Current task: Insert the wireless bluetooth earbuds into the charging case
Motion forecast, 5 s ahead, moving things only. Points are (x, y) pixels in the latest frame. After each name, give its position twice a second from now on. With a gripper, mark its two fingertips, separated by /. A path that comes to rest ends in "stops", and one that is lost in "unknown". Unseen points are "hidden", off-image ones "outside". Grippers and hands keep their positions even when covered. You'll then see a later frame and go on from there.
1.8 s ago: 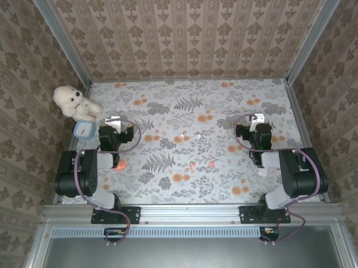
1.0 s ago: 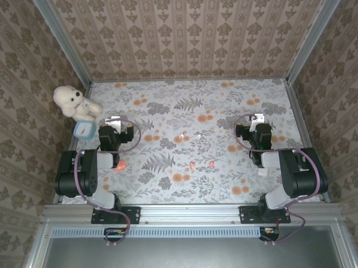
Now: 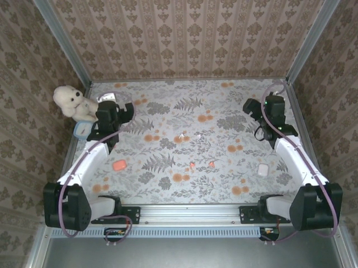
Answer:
pink charging case: (119, 165) (119, 165) (119, 165) (120, 165) (123, 166) (125, 166) (131, 166) (147, 166) (161, 166) (161, 166) hidden
robot's left gripper: (107, 110)/(128, 106) (99, 149)/(116, 136) (104, 164)/(120, 151) (116, 157)/(132, 146) (139, 145)/(156, 139) (109, 153)/(125, 140) (117, 164)/(133, 153) (142, 165)/(159, 157) (144, 149)/(160, 138) (109, 142)/(121, 127) (107, 144)/(117, 128)
robot's right gripper: (249, 103)/(266, 113) (213, 127)/(229, 133) (213, 133)/(232, 140) (212, 135)/(230, 142) (208, 134)/(227, 140) (205, 135)/(224, 140) (205, 135)/(224, 140) (205, 135)/(224, 140) (197, 139)/(215, 143) (155, 151)/(173, 156) (152, 161)/(168, 167)

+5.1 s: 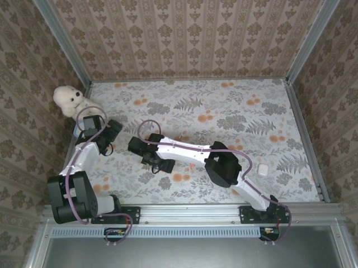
robot's left gripper: (107, 144)/(117, 128) (109, 144)/(119, 128) (111, 144)/(121, 128) (122, 146)/(133, 133) (147, 136)/(159, 132) (161, 130)/(170, 128) (169, 126)/(176, 124) (172, 123)/(177, 122) (175, 121)/(177, 121) (175, 122)/(176, 122) (175, 115)/(177, 115)
robot's right gripper: (152, 162)/(168, 168) (154, 164)/(168, 168) (159, 163)/(170, 163) (169, 137)/(180, 141) (176, 119)/(184, 127) (173, 117)/(180, 126) (173, 117)/(180, 126) (173, 117)/(179, 126) (173, 117)/(179, 126) (186, 97)/(195, 111) (192, 116)/(204, 116)

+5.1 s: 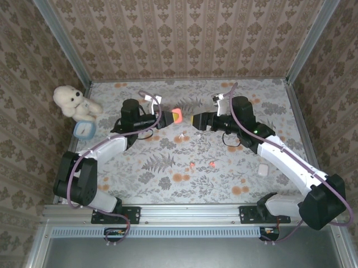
pink charging case: (177, 116) (186, 119) (185, 117) (185, 116) (185, 113) (185, 109) (185, 110) (185, 110) (185, 109) (190, 110) (193, 109)
robot's left gripper: (176, 116)/(177, 116) (185, 119)/(186, 120) (184, 118)/(185, 118) (184, 117)/(185, 118) (182, 112)/(183, 112) (184, 110)/(185, 111) (185, 110)/(186, 111) (185, 110)/(186, 111) (185, 109)/(186, 110) (188, 111)/(189, 112) (189, 105)/(189, 105)
robot's right gripper: (191, 119)/(203, 118) (187, 121)/(197, 120) (189, 123)/(198, 122) (196, 124)/(205, 126) (199, 112)/(203, 116) (190, 115)/(194, 118) (189, 111)/(192, 114) (190, 111)/(191, 112) (190, 111)/(190, 111) (195, 108)/(199, 114) (200, 108)/(203, 110)

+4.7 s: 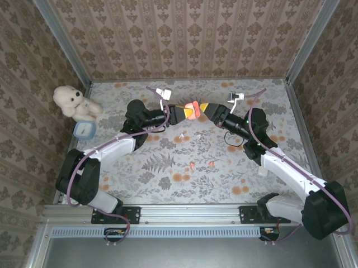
pink charging case: (192, 110) (193, 108) (193, 107) (193, 107) (194, 106) (193, 103) (193, 102) (192, 103) (192, 105) (191, 108) (190, 111)
robot's left gripper: (191, 111)/(191, 111) (189, 105)/(189, 105) (192, 107)/(192, 107) (192, 107)/(192, 107) (192, 106)/(192, 106) (193, 105)/(192, 105) (192, 103)/(192, 103) (193, 104)/(193, 105) (186, 106)/(187, 107) (167, 102)/(175, 109) (171, 114)/(179, 123)

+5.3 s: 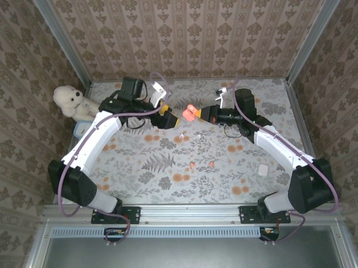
pink charging case: (190, 113) (189, 118) (190, 118) (190, 118) (188, 120) (186, 122) (184, 124) (183, 116) (181, 110) (174, 104) (163, 102)
robot's left gripper: (172, 112)/(180, 121) (181, 121)/(187, 132) (182, 121)/(188, 130) (186, 121)/(189, 127) (187, 121)/(189, 125) (188, 122)/(189, 124) (182, 127)/(183, 130) (180, 120)/(182, 123) (180, 111)/(182, 114) (173, 108)/(176, 111) (163, 106)/(166, 108)
robot's right gripper: (197, 114)/(197, 114) (196, 118)/(196, 118) (196, 119)/(196, 119) (196, 119)/(196, 119) (196, 119)/(196, 119) (196, 119)/(197, 120) (204, 107)/(212, 111) (214, 131)/(224, 139) (215, 138)/(228, 145) (206, 146)/(222, 149) (194, 160)/(208, 162)

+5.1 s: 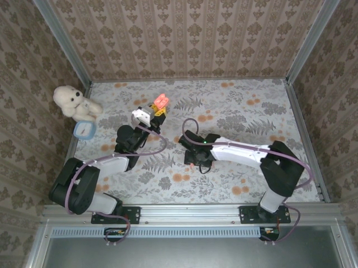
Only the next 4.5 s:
pink charging case: (161, 102) (157, 99) (157, 100) (158, 100) (158, 100) (161, 102) (171, 102) (177, 101) (180, 99) (181, 99)
robot's left gripper: (160, 106)/(164, 108) (157, 104)/(160, 106) (157, 105)/(160, 106) (157, 105)/(160, 106) (157, 105)/(160, 106) (160, 106)/(163, 108) (170, 106)/(173, 109) (179, 105)/(182, 108) stops
robot's right gripper: (190, 161)/(203, 162) (189, 164)/(200, 166) (188, 163)/(196, 164) (189, 163)/(195, 165) (191, 163)/(195, 164) (192, 147)/(196, 148) (194, 106)/(199, 108) (186, 93)/(190, 93) (181, 94)/(184, 94) (179, 97)/(182, 97)

